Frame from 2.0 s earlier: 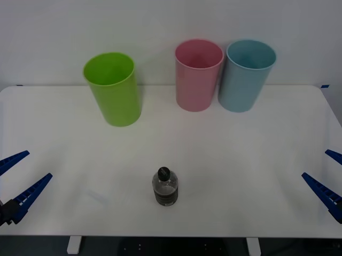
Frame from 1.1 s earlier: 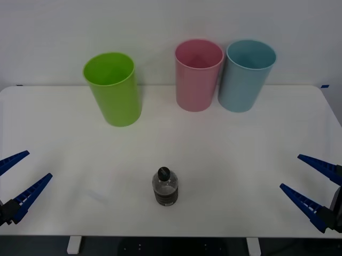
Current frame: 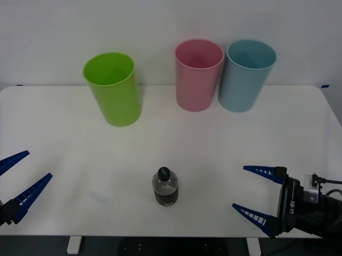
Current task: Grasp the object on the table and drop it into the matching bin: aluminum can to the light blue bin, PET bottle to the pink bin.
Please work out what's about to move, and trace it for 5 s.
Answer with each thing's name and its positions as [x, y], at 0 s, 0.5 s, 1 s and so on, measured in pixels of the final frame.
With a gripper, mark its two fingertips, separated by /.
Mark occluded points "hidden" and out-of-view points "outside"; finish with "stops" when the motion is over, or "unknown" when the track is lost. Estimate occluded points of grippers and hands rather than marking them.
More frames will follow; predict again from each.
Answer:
PET bottle with black cap: [165, 187] [165, 187] [165, 187] [165, 187] [165, 187] [165, 187] [166, 186] [168, 182] [176, 174] [194, 158] [211, 143]
robot's right gripper: [237, 204]/[246, 169] [211, 205]/[221, 171] [189, 206]/[201, 172] [170, 204]/[183, 170] [160, 202]/[174, 170] [153, 198]/[168, 167] [155, 193]/[165, 172] [158, 185]/[162, 178] [163, 177]/[167, 171] [178, 163]/[182, 157] [197, 144]/[202, 138]

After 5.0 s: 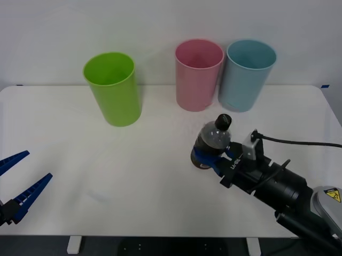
PET bottle with black cap: [211, 143] [227, 111] [233, 78] [236, 50] [228, 36] [212, 24] [202, 20] [201, 19] [198, 42] [194, 71] [193, 80]
robot's right gripper: [197, 144]/[202, 138] [211, 111]/[217, 107] [214, 79]/[220, 76] [219, 53]/[225, 50] [214, 38]/[220, 35] [199, 26]/[205, 24] [190, 22]/[196, 20] [190, 23]/[196, 20] [181, 26]/[205, 16] [183, 26]/[210, 15] [192, 35]/[220, 21]

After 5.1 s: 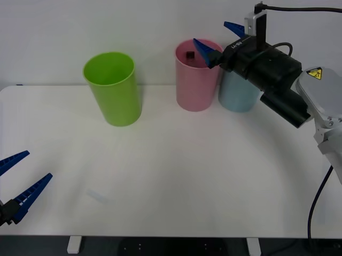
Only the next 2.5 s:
PET bottle with black cap: [193, 79] [195, 80] [198, 82] [199, 84] stops
robot's right gripper: [196, 39]/[224, 25] [218, 61]/[245, 42] [241, 86]/[264, 64] [265, 116]/[289, 90] [287, 148]/[312, 120] [302, 174]/[326, 145]

